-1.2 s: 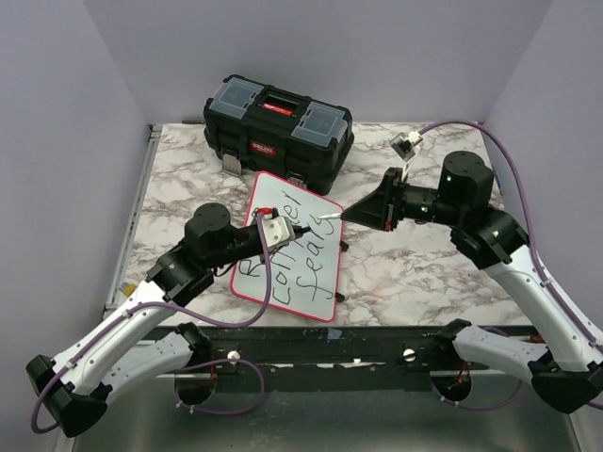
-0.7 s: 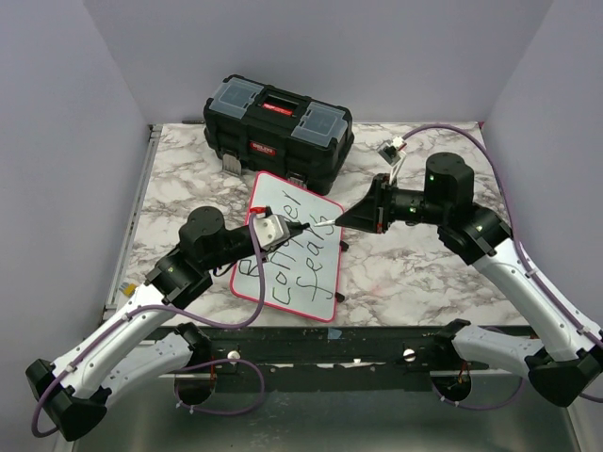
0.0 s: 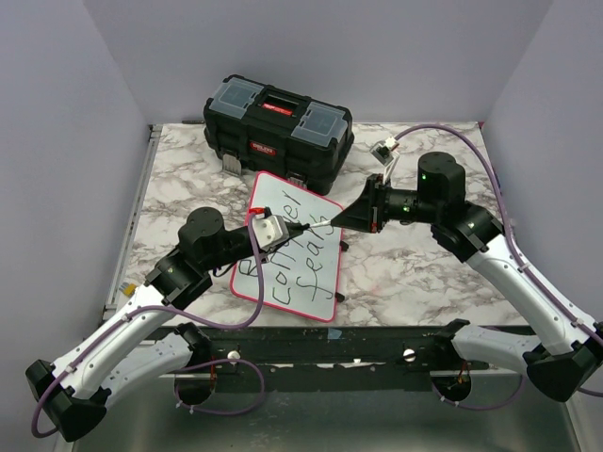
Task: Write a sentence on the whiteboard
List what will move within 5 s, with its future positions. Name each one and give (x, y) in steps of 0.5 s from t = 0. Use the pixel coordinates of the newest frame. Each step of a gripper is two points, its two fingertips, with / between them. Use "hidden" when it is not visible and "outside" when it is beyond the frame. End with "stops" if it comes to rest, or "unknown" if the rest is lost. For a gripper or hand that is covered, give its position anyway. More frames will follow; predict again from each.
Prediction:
white marker pen: (328, 223) (325, 224) (322, 228) (318, 235) (315, 242) (312, 249) (312, 249) (330, 237) (369, 233) (373, 247) (364, 251)
black marker cap: (303, 227) (303, 229) (302, 232) (299, 239) (298, 249) (301, 261) (305, 265) (323, 251) (364, 248) (370, 262) (365, 267)
robot's left gripper: (302, 227)/(302, 228) (303, 229)/(303, 230) (302, 233)/(303, 233) (301, 240)/(301, 241) (300, 248)/(300, 249) (302, 262)/(302, 263) (305, 252)/(305, 252) (292, 210)/(304, 234) (262, 184)/(289, 205) (240, 178)/(273, 194) (227, 176)/(262, 189)
robot's right gripper: (332, 221)/(333, 220) (328, 222)/(329, 222) (322, 226)/(323, 225) (311, 236)/(312, 235) (307, 243)/(308, 242) (298, 252)/(299, 250) (292, 240)/(293, 238) (319, 221)/(321, 220) (368, 227)/(370, 227) (372, 235)/(374, 235) (364, 231)/(387, 232)

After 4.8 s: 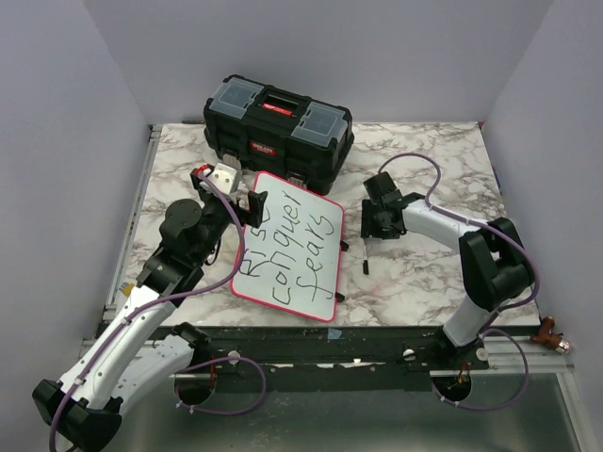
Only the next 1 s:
robot's left gripper: (230, 176)/(264, 190) (222, 174)/(258, 187) (215, 171)/(254, 185)
robot's right gripper: (366, 235)/(383, 236) (361, 217)/(392, 219) (361, 183)/(392, 183)

